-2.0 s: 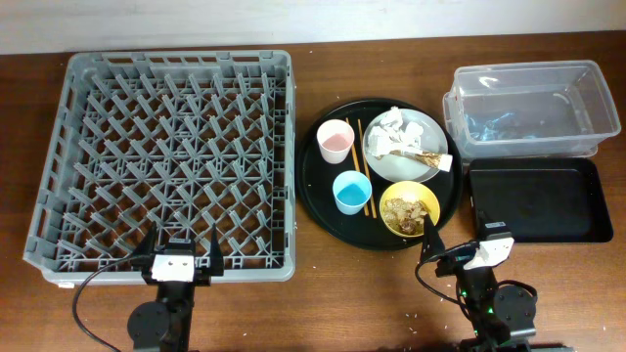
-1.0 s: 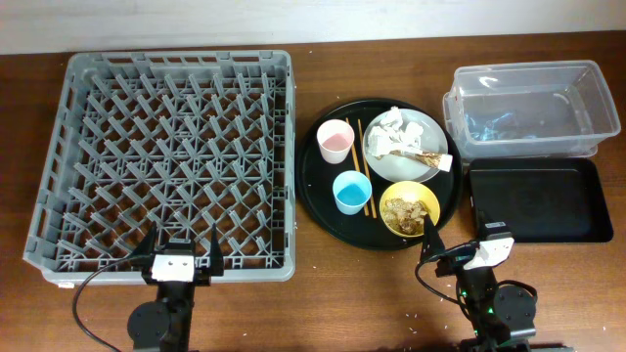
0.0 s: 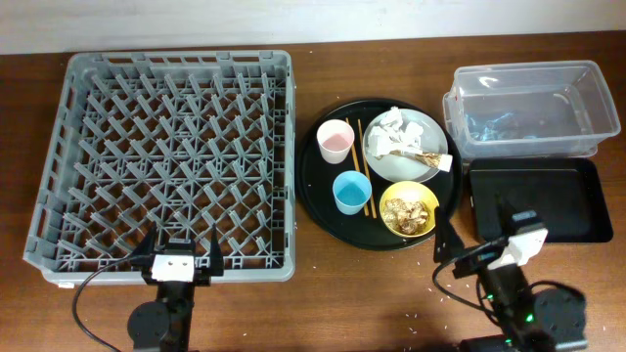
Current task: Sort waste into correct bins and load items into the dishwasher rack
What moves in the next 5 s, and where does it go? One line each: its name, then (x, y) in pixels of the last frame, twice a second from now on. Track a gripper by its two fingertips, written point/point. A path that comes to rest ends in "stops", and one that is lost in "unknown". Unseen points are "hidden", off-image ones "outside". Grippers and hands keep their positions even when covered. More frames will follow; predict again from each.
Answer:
crumpled white napkin: (395, 133) (395, 133) (394, 135) (391, 139) (413, 131) (469, 105) (494, 101) (498, 104) stops
gold wrapper: (421, 156) (421, 156) (420, 156) (412, 156) (424, 149) (478, 122) (506, 128) (512, 139) stops
food scraps: (406, 215) (406, 215) (406, 215) (406, 215) (406, 215) (406, 215) (406, 215) (406, 215) (406, 215) (406, 215) (420, 210)
robot's right gripper: (438, 207)/(492, 194) (422, 129)/(475, 123) (397, 124)/(433, 149) (388, 134)/(416, 160) (400, 141)/(400, 141) (521, 70)/(522, 70) (491, 82)/(528, 106) (416, 148)/(454, 158) (384, 170)/(414, 178) (383, 193)/(396, 200) (393, 200)/(393, 200)

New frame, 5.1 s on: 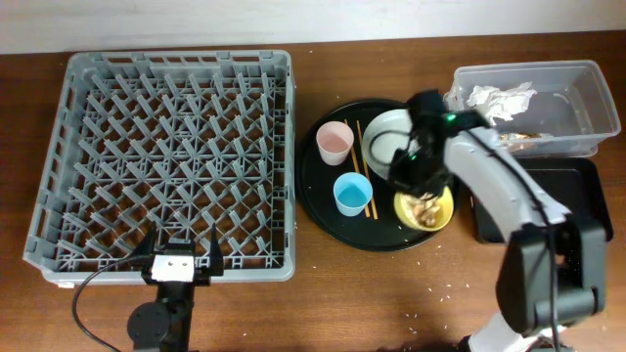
yellow bowl: (424, 204) (496, 173) (519, 164) (527, 174) (545, 177) (547, 164) (541, 169) (471, 178) (412, 207) stops
food scraps: (423, 209) (500, 181) (525, 178) (526, 201) (538, 215) (532, 213) stops
robot's right gripper: (399, 191)/(399, 191) (498, 155)/(498, 155) (520, 154)/(520, 155) (528, 166)/(528, 166) (555, 167)/(555, 167) (563, 157)/(563, 157) (568, 159)/(568, 159) (466, 158)/(466, 158) (401, 203)/(401, 203) (388, 200)/(404, 202) (363, 173)/(385, 175)

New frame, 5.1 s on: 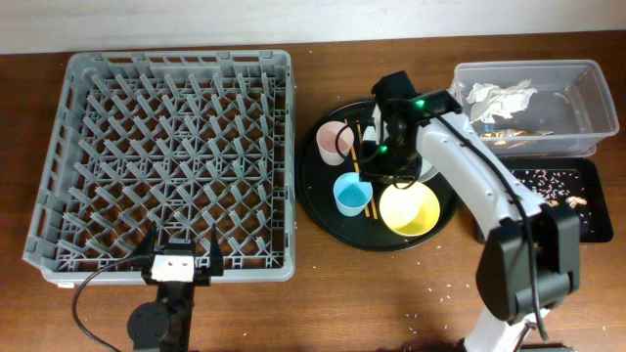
blue cup: (352, 194) (354, 187) (385, 146) (392, 133) (344, 122) (288, 122) (257, 140) (257, 138) (219, 115) (219, 114) (245, 172)
robot's left gripper: (156, 224)/(211, 226) (155, 223)/(210, 224) (135, 198)/(196, 197) (248, 158)/(273, 164) (272, 152)/(272, 138) (272, 154)/(271, 136) (269, 142)/(266, 130) (267, 135)/(266, 129) (224, 106)/(225, 106) (215, 110)/(227, 93) (226, 172)/(258, 170)
robot's right gripper: (361, 178)/(382, 179) (371, 187)/(371, 187) (408, 149)/(409, 149) (413, 138)/(413, 138) (365, 127)/(365, 127) (308, 126)/(309, 126) (277, 143)/(277, 143) (268, 139)/(285, 143) (372, 135)/(406, 146) (394, 130)/(435, 139) (397, 134)/(438, 142)

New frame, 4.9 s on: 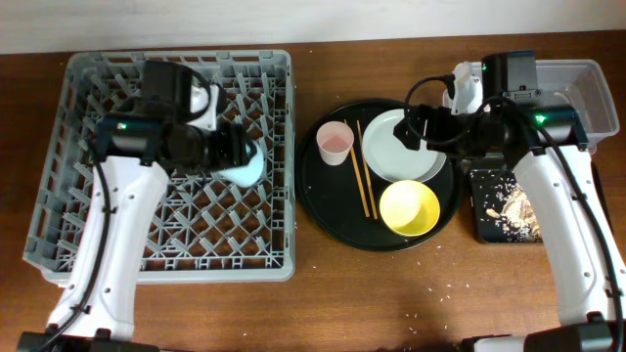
blue cup: (242, 164) (255, 195) (261, 212) stops
pink cup: (335, 143) (335, 143) (335, 143) (335, 143) (335, 143) (336, 143) (337, 139) (313, 111) (282, 122) (277, 124) (258, 134)
robot's left gripper: (222, 158)/(252, 153) (240, 187)/(271, 190) (244, 207)/(274, 212) (247, 208)/(278, 213) (241, 167)/(282, 172) (228, 134)/(263, 131) (243, 138)/(281, 132) (286, 132)/(294, 123) (291, 132)/(289, 124) (288, 127)/(285, 122) (237, 139)/(264, 137)
robot's right gripper: (396, 131)/(438, 140) (397, 137)/(438, 146) (397, 137)/(438, 145) (397, 137)/(438, 145) (356, 127)/(389, 133) (348, 138)/(361, 142) (356, 138)/(357, 138) (324, 112)/(324, 112) (291, 126)/(291, 126) (282, 124)/(302, 127) (380, 126)/(411, 140)

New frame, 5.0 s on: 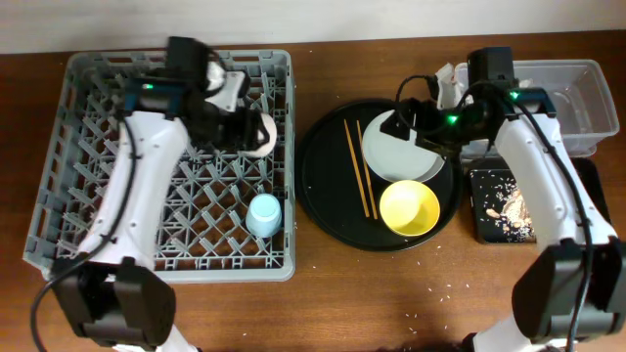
yellow bowl: (410, 208) (410, 208) (410, 208) (410, 208) (350, 150) (290, 92) (230, 34) (234, 68) (240, 77) (250, 87) (266, 104)
pink cup: (256, 135) (262, 162) (265, 165) hidden hidden hidden (265, 165) (265, 165) hidden hidden hidden
robot's left gripper: (236, 139)/(265, 139) (243, 168)/(275, 176) (257, 126)/(298, 133) (335, 141)/(370, 157) (377, 190)/(395, 198) (380, 203)/(380, 203) (207, 46)/(207, 46) (222, 70)/(222, 70) (229, 77)/(229, 77) (237, 97)/(251, 104) (289, 95)/(334, 105)
robot's right gripper: (383, 128)/(415, 141) (392, 140)/(428, 149) (424, 129)/(464, 140) (476, 135)/(520, 154) (478, 140)/(523, 159) stops

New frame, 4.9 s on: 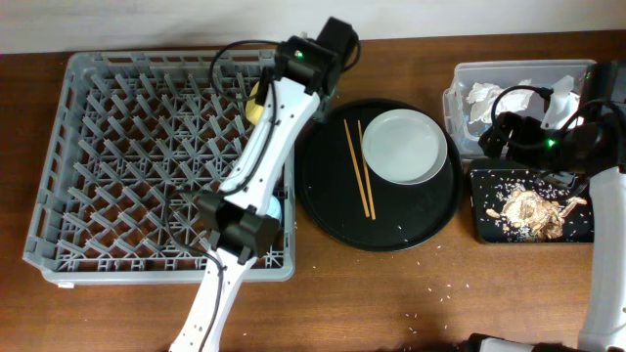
grey plate: (405, 147) (405, 147) (405, 150) (406, 156) (358, 107) (248, 80) (218, 86) stops
robot's left gripper: (266, 98)/(306, 110) (357, 122)/(386, 128) (361, 149)/(375, 151) (368, 149)/(369, 149) (334, 107)/(334, 107) (179, 42)/(179, 42) (188, 65)/(188, 65) (235, 50)/(285, 70) (337, 144)/(379, 154) (332, 143)/(365, 147) (332, 172)/(358, 175)

